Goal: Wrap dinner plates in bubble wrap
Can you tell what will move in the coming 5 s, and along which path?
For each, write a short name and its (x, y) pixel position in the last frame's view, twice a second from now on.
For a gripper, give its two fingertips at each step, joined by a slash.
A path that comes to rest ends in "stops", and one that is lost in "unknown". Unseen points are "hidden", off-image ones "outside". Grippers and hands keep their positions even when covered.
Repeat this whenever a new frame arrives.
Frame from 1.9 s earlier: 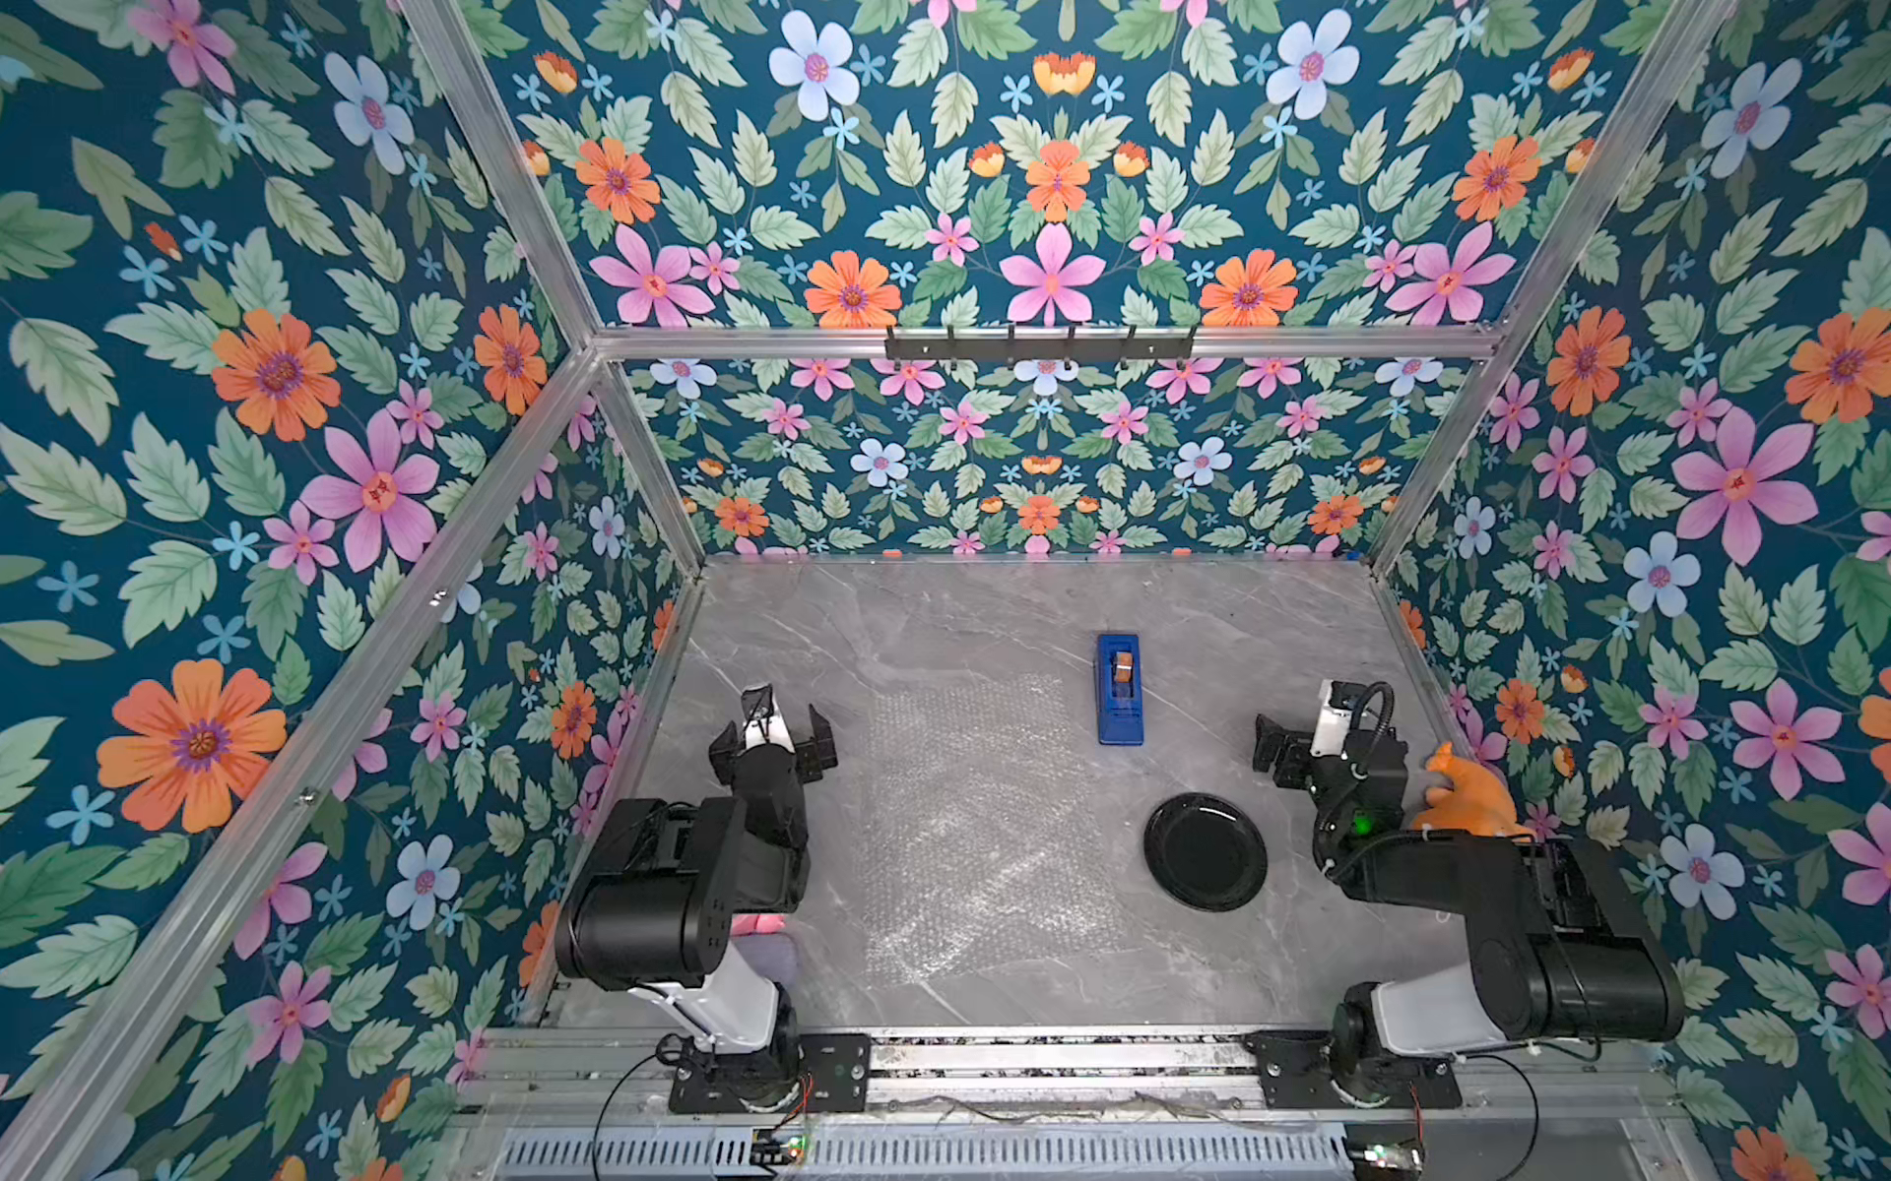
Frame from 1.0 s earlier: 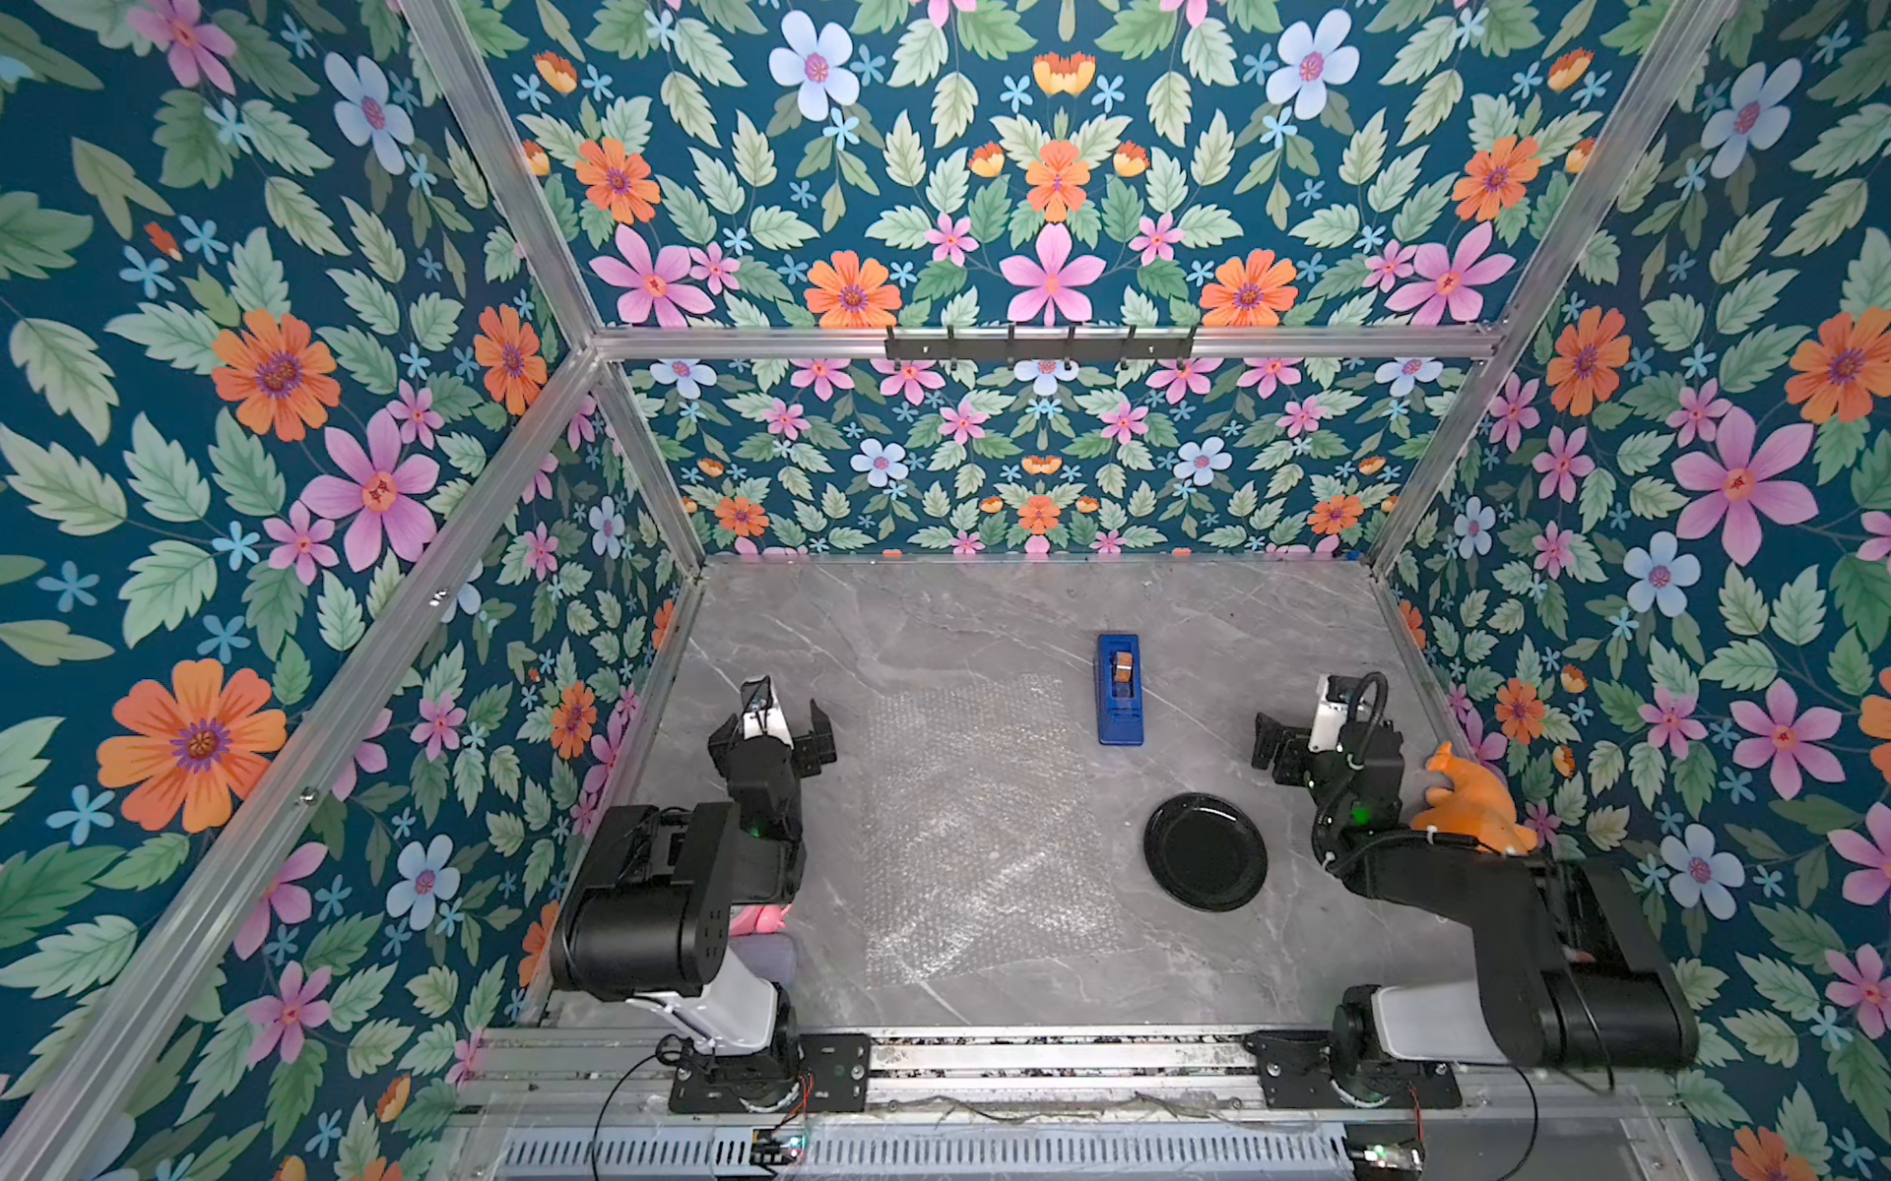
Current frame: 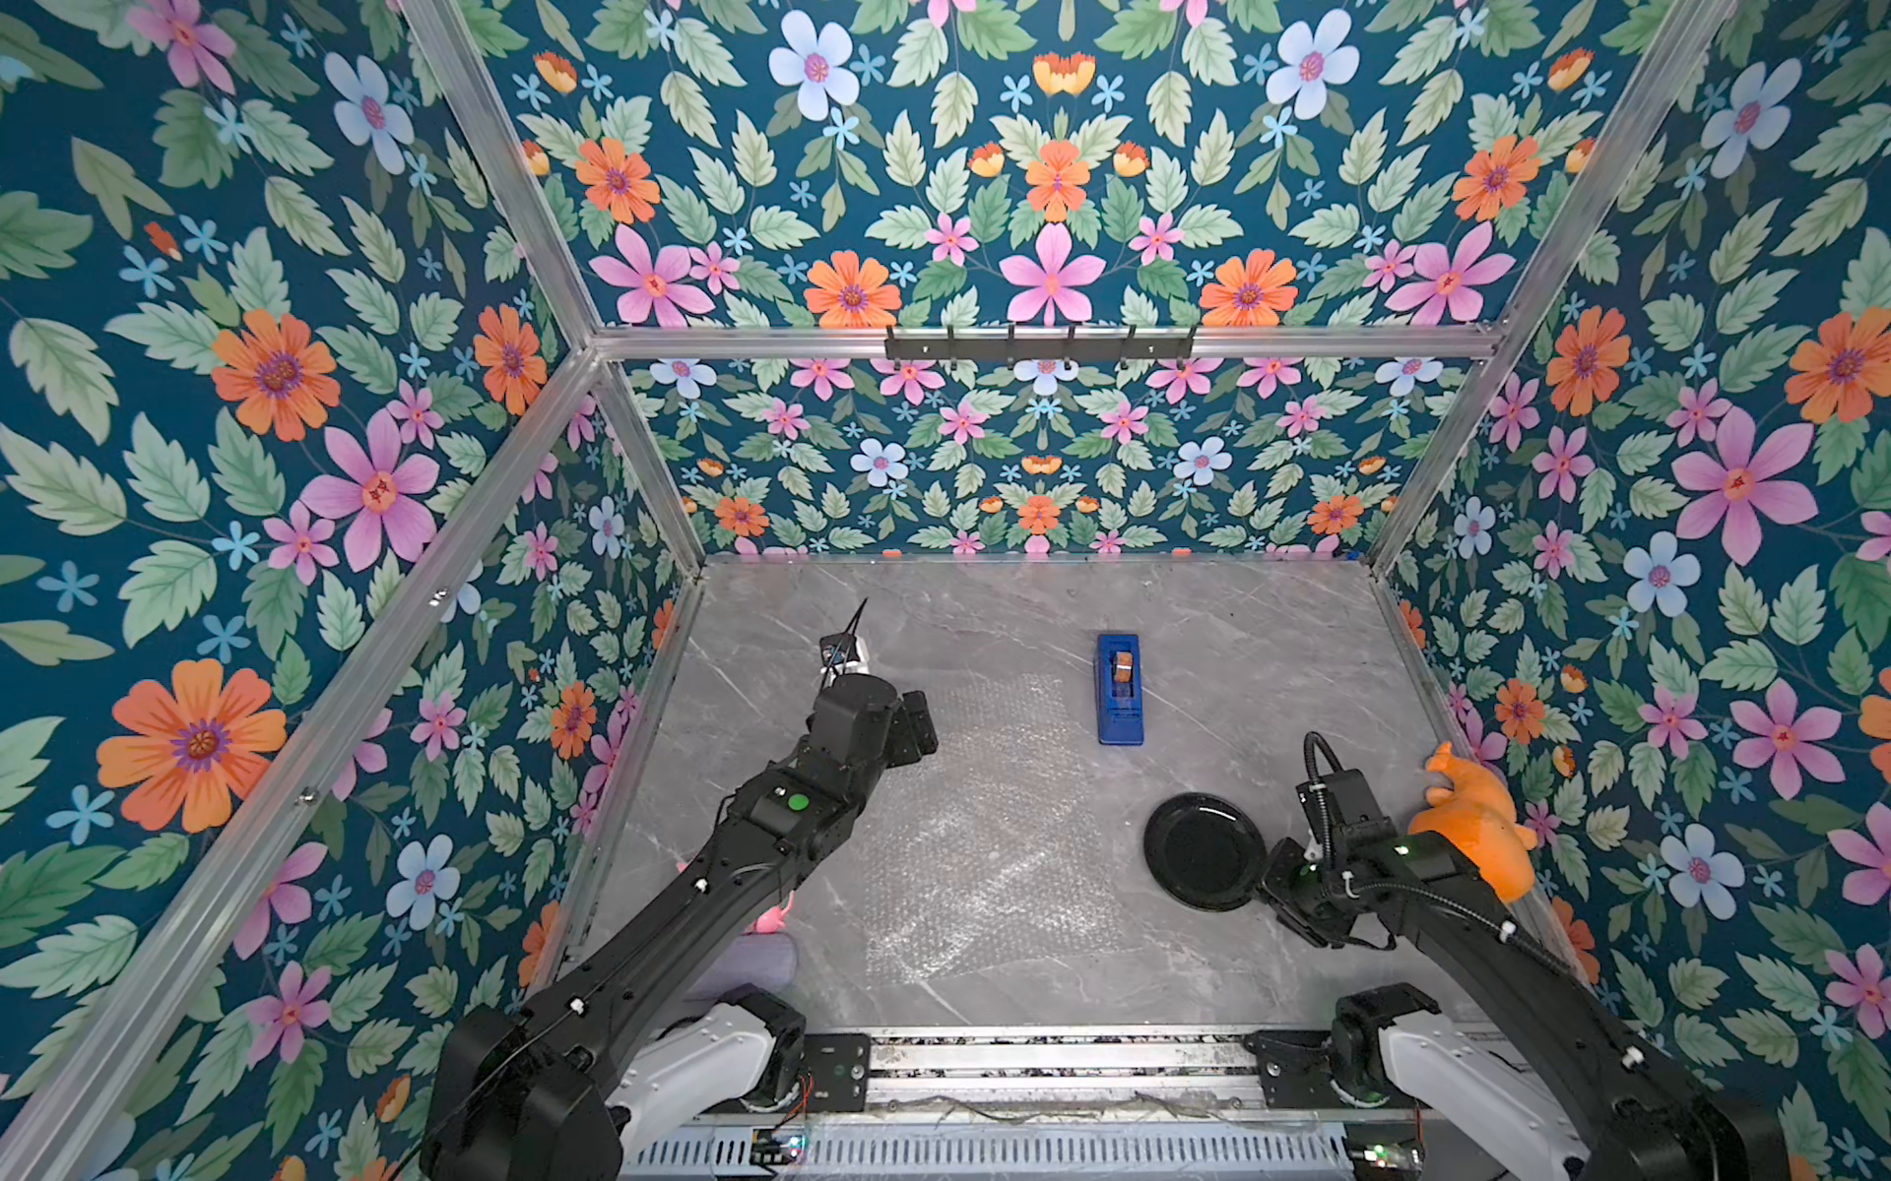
black dinner plate: (1206, 850) (1191, 848) (1113, 843) (994, 816) (979, 823) (983, 829) (984, 830) (986, 832) (985, 829) stops
left gripper: (889, 700)/(925, 694) (897, 702)/(930, 696) (900, 716)/(933, 710) (903, 727)/(936, 726) (909, 741)/(941, 739) (917, 761)/(947, 753) (922, 768)/(951, 759) (922, 770)/(951, 759) (910, 795)/(933, 783) (919, 824)/(938, 810) (941, 851)/(959, 834)
right gripper: (1259, 883)/(1273, 853) (1239, 873)/(1251, 853) (1169, 853)/(1178, 836) (1047, 806)/(1053, 788) (1029, 806)/(1032, 784) (1081, 873)/(1084, 830) (1104, 926)/(1107, 880) (1084, 920)/(1087, 896) (1001, 845)/(1006, 832) (964, 811)/(971, 800) (960, 809)/(969, 800)

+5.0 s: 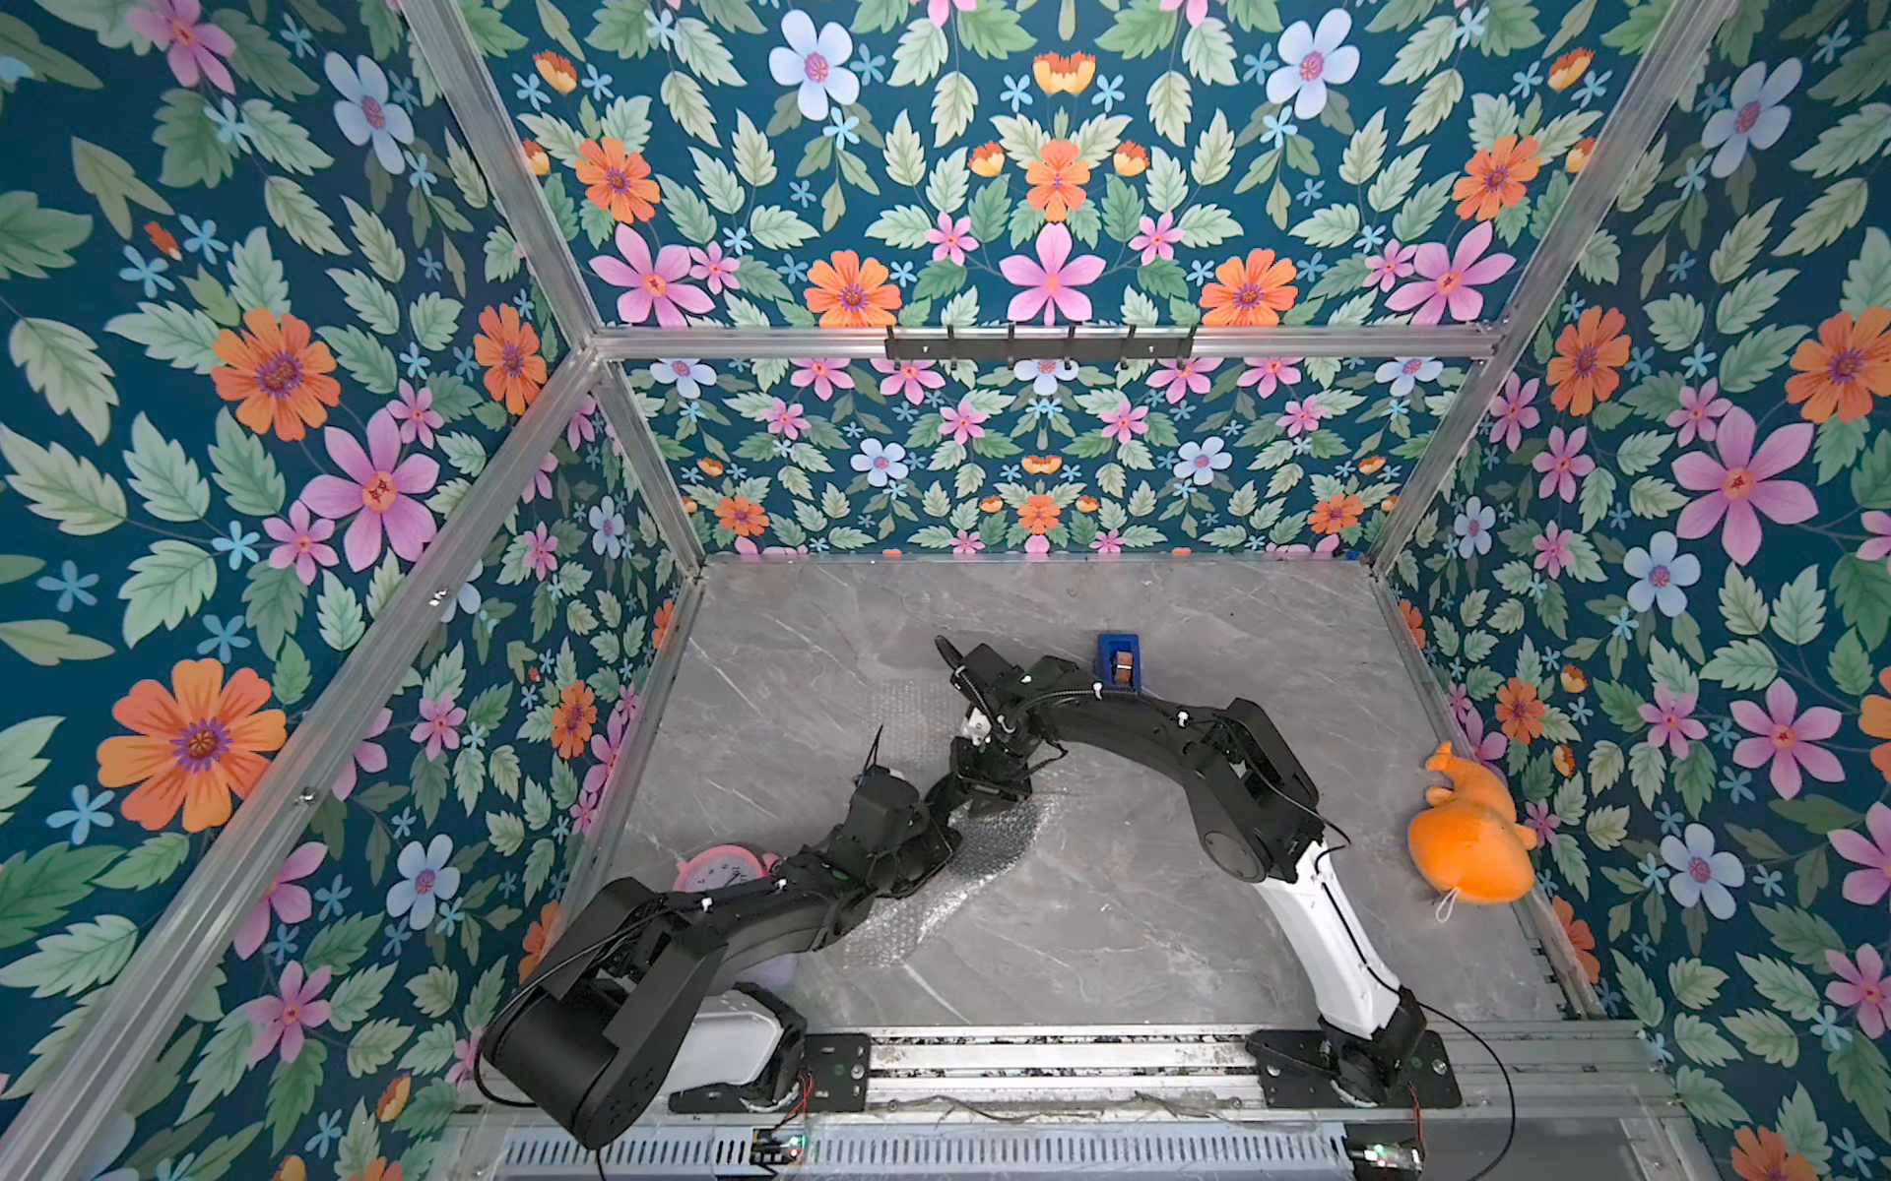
left gripper: (942, 853)/(960, 836) (942, 850)/(960, 834) (933, 782)/(956, 768) (870, 717)/(904, 692) (857, 703)/(898, 682) (865, 701)/(912, 678) (856, 722)/(903, 699) (860, 710)/(907, 687) (872, 721)/(919, 697) stops

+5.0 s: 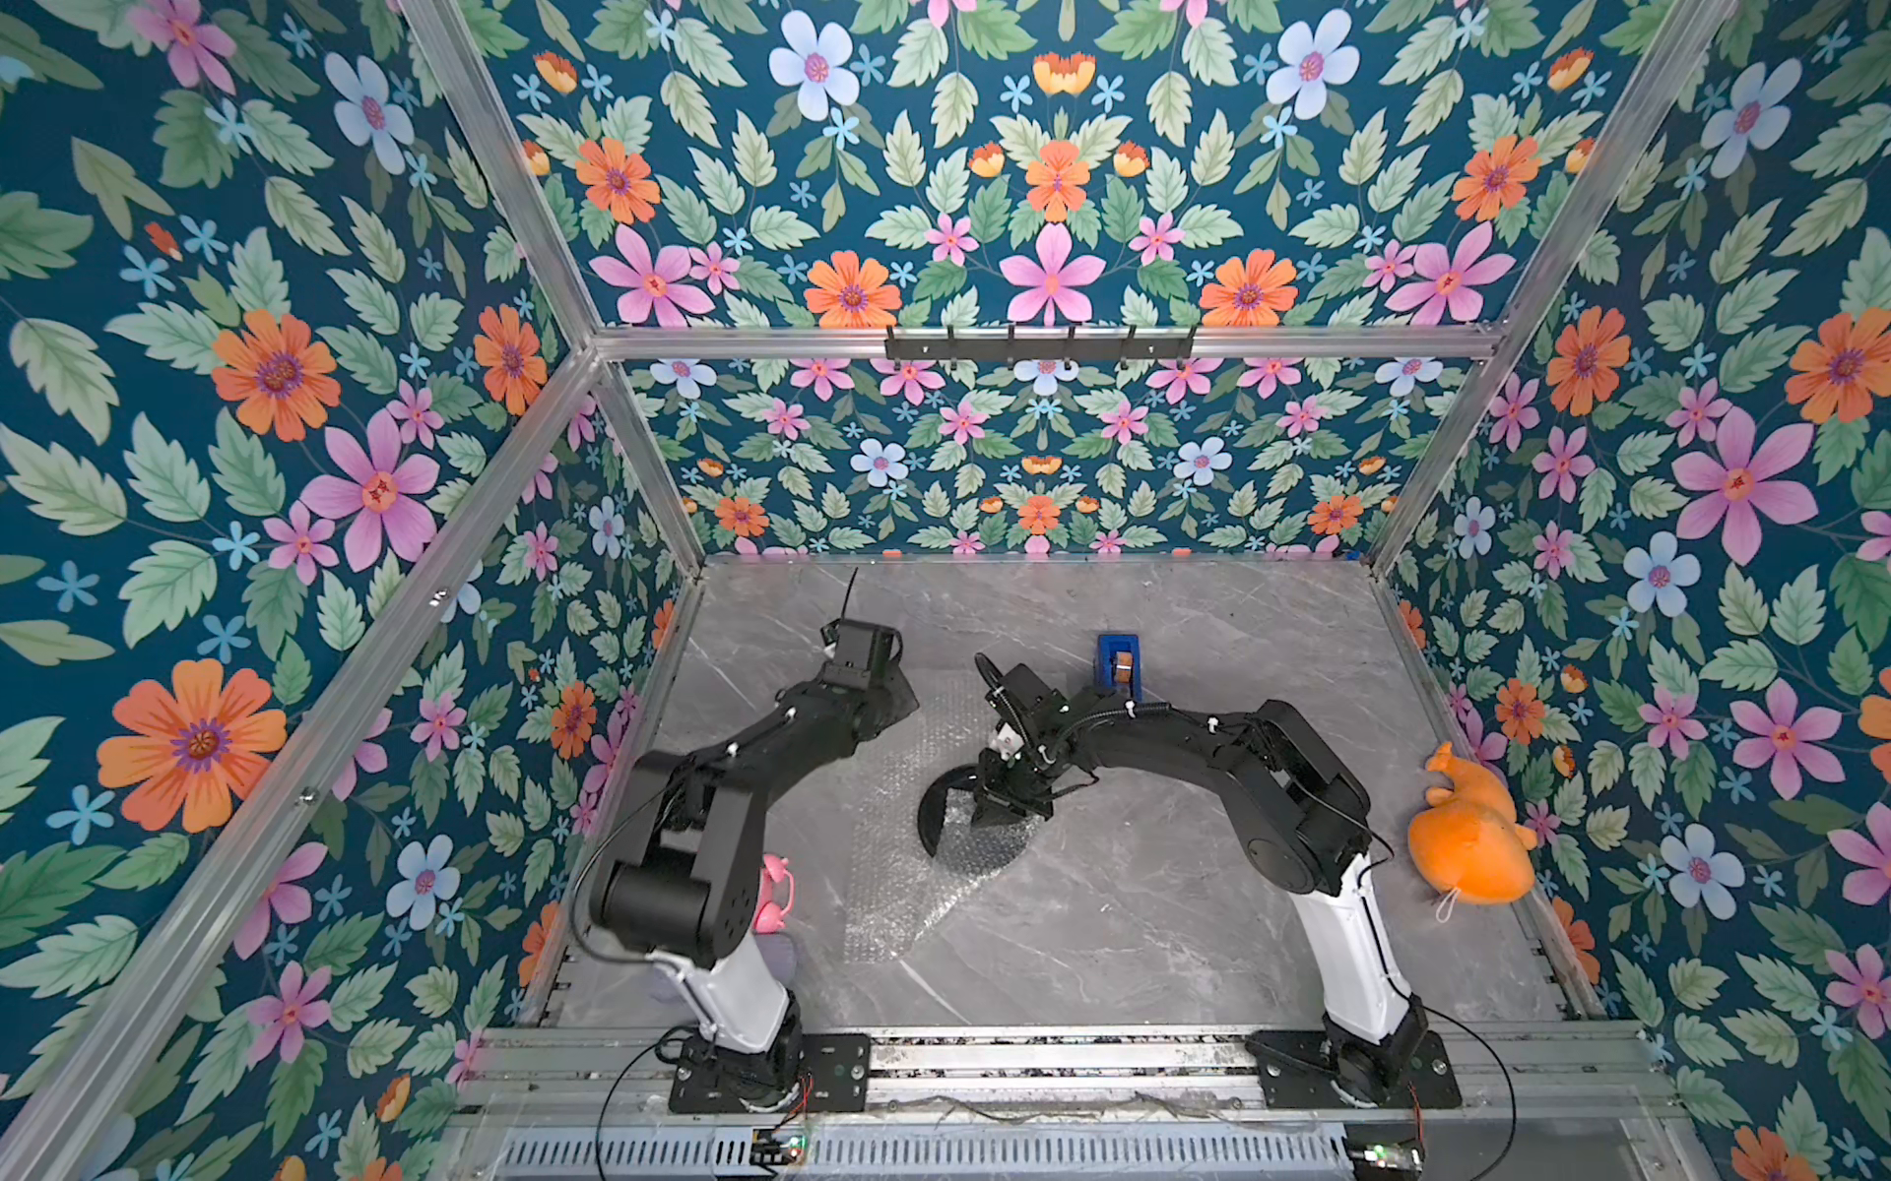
left gripper: (875, 735)/(916, 706) (857, 709)/(907, 691) (873, 702)/(907, 686) (913, 694)/(926, 685) (949, 810)/(961, 798) (951, 806)/(965, 792) (963, 838)/(980, 821) (973, 854)/(996, 832) (973, 856)/(996, 835) (965, 836)/(986, 818) (954, 830)/(975, 809)

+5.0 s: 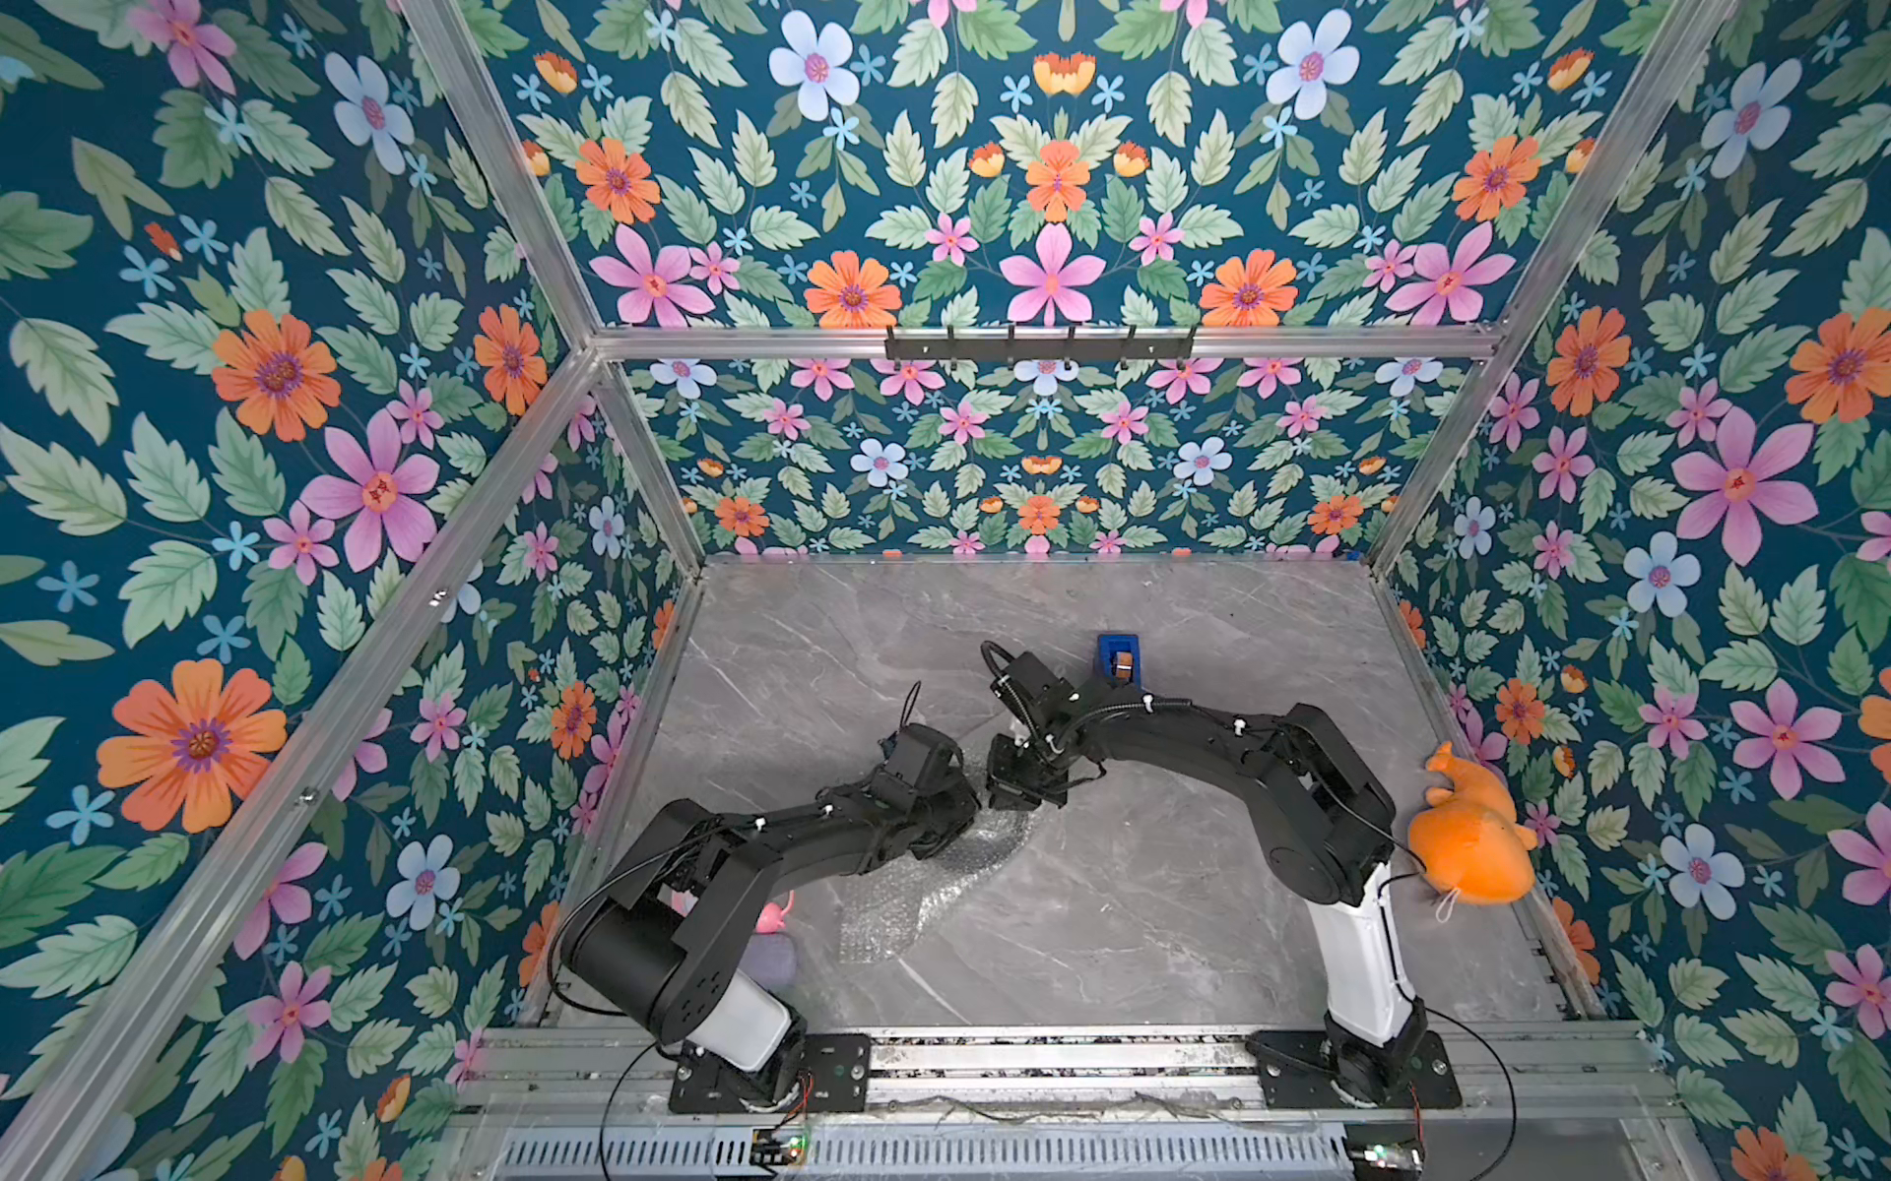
clear bubble wrap sheet: (960, 812) (960, 812) (960, 812) (960, 812) (960, 812) (956, 816) (944, 834) stops
right gripper: (996, 806)/(990, 779) (1065, 715)/(1038, 701) (1069, 694)/(1044, 683) (1066, 693)/(1046, 685) (1051, 688)/(1039, 682) (1028, 695)/(1019, 686) (985, 787)/(976, 778) (989, 809)/(980, 800) (964, 812)/(955, 803) (957, 828)/(948, 819) (963, 841)/(954, 830)

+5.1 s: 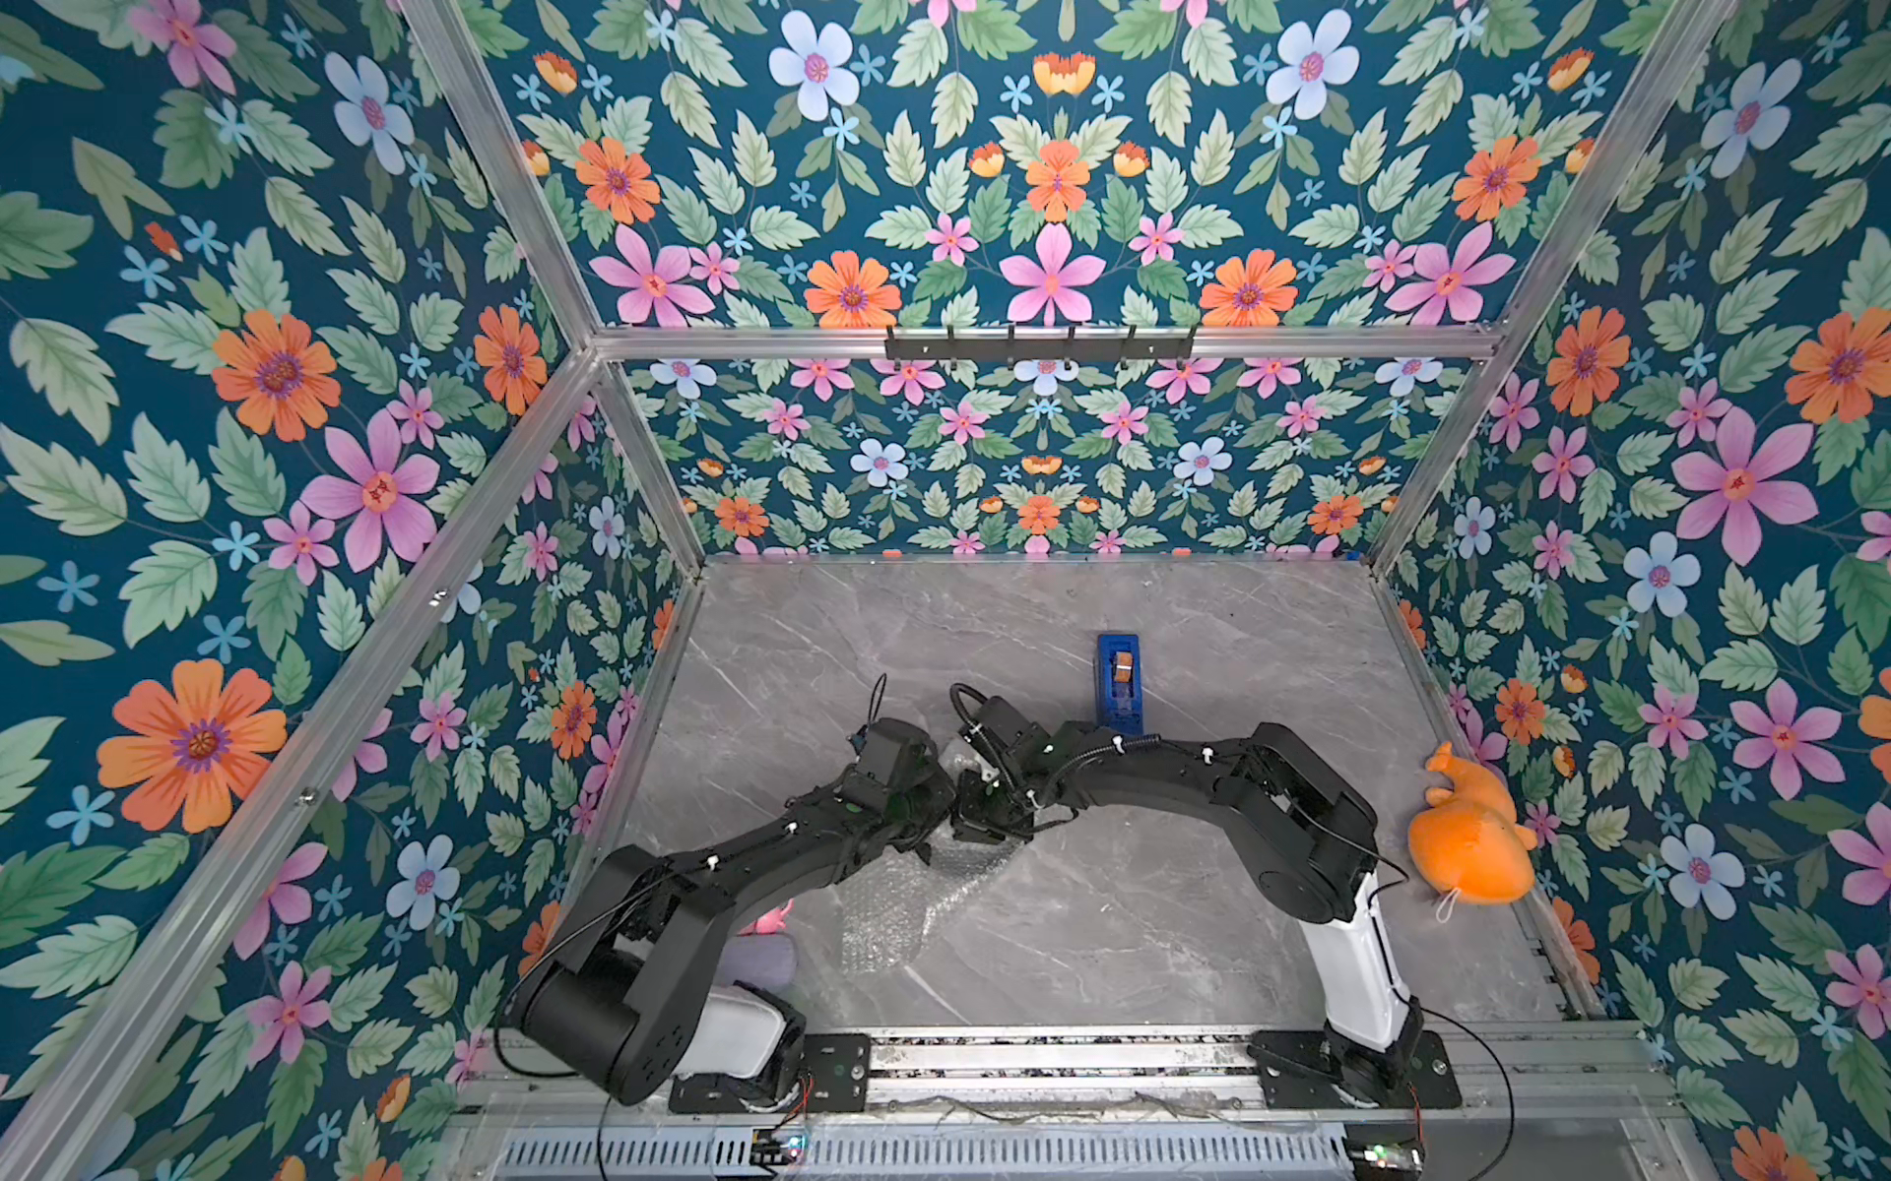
clear bubble wrap sheet: (934, 841) (934, 841) (935, 841) (948, 837) (955, 836) (957, 838) (957, 839) (957, 839) (957, 839) (957, 833) (957, 806)
right gripper: (963, 841)/(954, 830) (962, 830)/(946, 816) (992, 881)/(969, 873) (982, 824)/(965, 817) (971, 798)/(955, 792) (979, 834)/(959, 823) (979, 832)/(958, 823) (1007, 956)/(984, 956) (993, 971)/(963, 968) (990, 951)/(978, 945) (957, 848)/(946, 842)

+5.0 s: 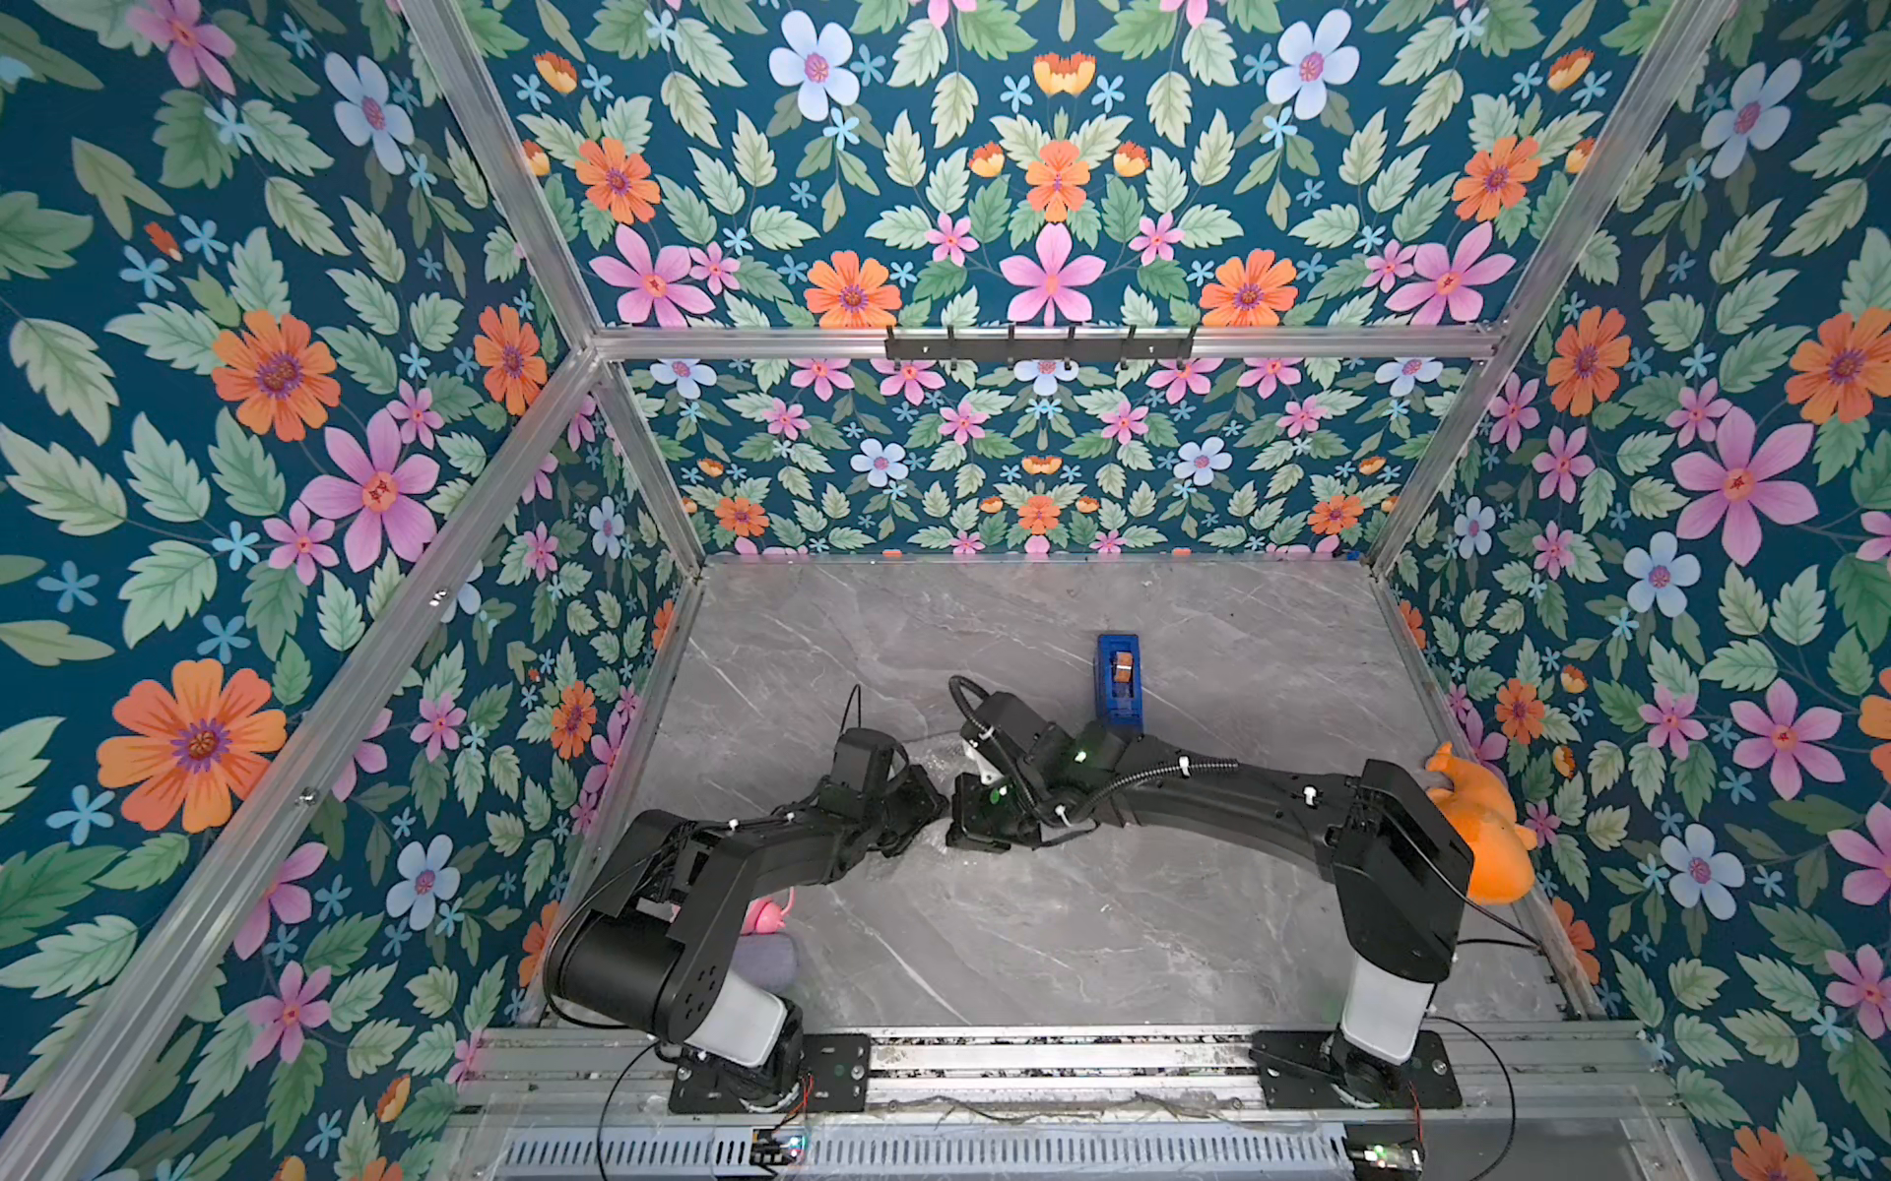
right gripper: (957, 847)/(945, 841) (966, 779)/(954, 774) (957, 774)/(945, 768) (957, 782)/(945, 777) (963, 782)/(951, 774) (960, 782)/(949, 777) (967, 759)/(953, 751) (972, 773)/(959, 764) (965, 802)/(953, 793) (979, 842)/(964, 830) (993, 851)/(975, 842)

